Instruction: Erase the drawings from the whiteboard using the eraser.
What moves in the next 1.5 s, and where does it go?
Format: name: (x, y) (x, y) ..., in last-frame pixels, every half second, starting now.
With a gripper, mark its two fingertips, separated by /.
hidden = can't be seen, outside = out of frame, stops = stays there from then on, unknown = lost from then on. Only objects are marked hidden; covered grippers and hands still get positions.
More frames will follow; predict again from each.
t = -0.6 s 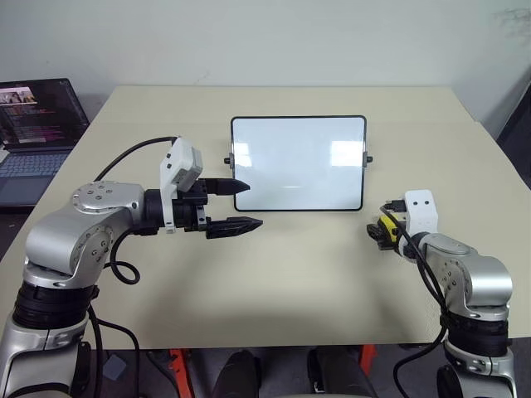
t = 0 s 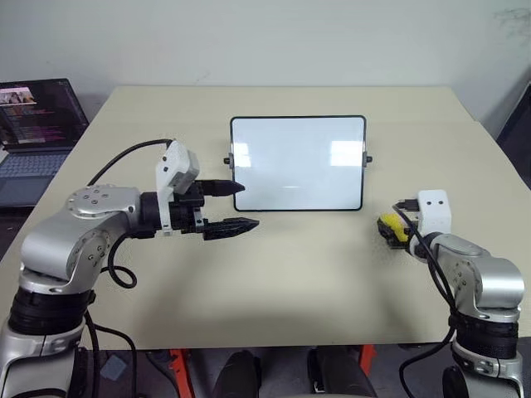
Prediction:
left gripper: (246, 188)/(260, 222) (231, 188)/(264, 206) (189, 237)/(227, 241) (162, 260)/(202, 259)
right gripper: (378, 221)/(415, 215) (396, 213)/(436, 210) (399, 239)/(442, 240) (390, 244)/(431, 246)

